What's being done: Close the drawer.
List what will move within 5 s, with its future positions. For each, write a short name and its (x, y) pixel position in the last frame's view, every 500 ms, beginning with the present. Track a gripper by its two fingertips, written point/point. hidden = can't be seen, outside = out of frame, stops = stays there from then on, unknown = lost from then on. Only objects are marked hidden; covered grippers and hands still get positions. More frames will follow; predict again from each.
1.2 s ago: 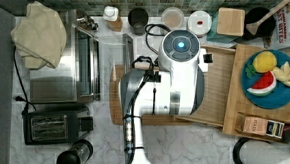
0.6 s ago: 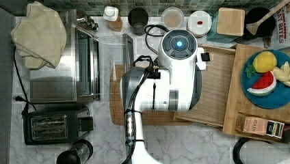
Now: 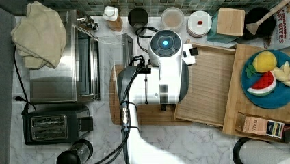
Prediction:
wooden drawer with black handle: (205, 84) (205, 84) (205, 84) (205, 84) (206, 84) (207, 84) (212, 85) (228, 88) (243, 90) stops
gripper: (167, 73)/(163, 70) (164, 74)/(160, 73) (164, 71)/(160, 69) (166, 73)/(162, 72) (166, 75)/(163, 74) (168, 75)/(164, 74) (171, 75)/(168, 75) (186, 79)/(182, 78) (211, 85)/(208, 84) (215, 85)/(212, 84) (215, 85)/(211, 85)

